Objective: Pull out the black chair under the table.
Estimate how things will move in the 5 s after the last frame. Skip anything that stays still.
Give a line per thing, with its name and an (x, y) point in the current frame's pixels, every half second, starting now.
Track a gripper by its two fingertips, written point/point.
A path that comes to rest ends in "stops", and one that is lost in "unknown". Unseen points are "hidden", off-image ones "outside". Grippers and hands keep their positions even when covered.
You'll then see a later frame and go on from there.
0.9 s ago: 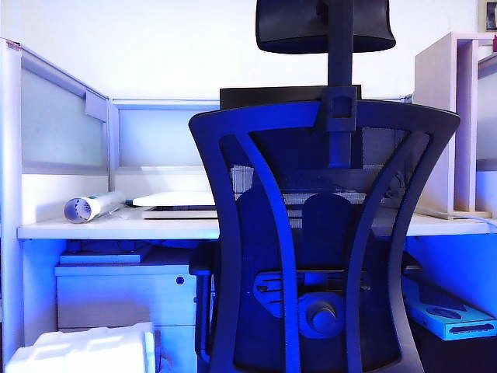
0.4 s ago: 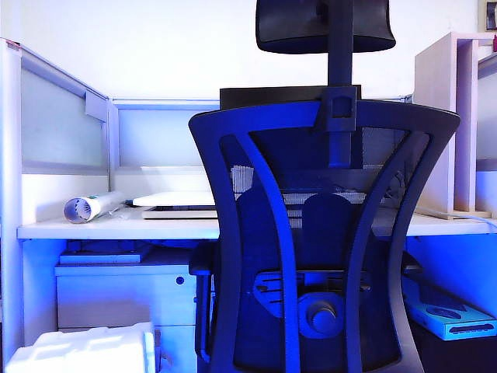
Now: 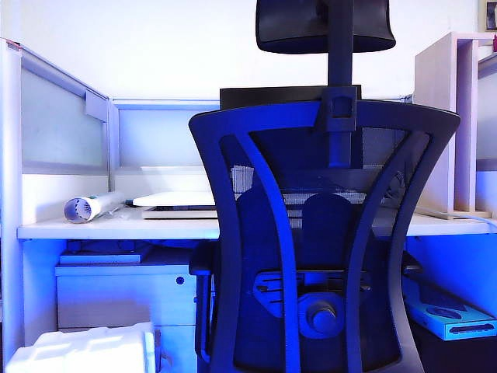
black mesh office chair: (320, 211) (320, 211) (320, 211) (320, 211) (320, 211) (320, 211) (320, 211) (320, 211) (319, 211) (323, 213) (338, 215)
robot's right gripper: outside outside outside outside outside outside/(386, 11) (315, 47)/(354, 67) (323, 49)/(340, 56) (316, 50)/(334, 57) (316, 35)/(334, 44) (330, 12)/(349, 24)

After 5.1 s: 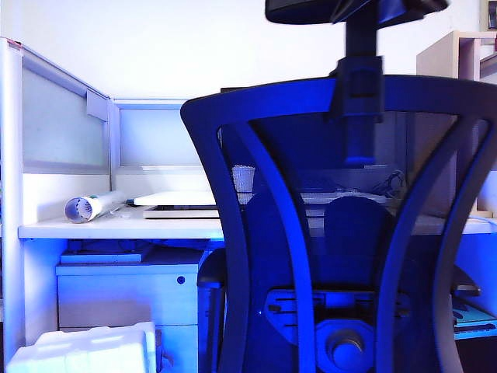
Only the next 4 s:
robot's right gripper: (333, 8)/(352, 20) outside outside outside outside outside outside outside outside

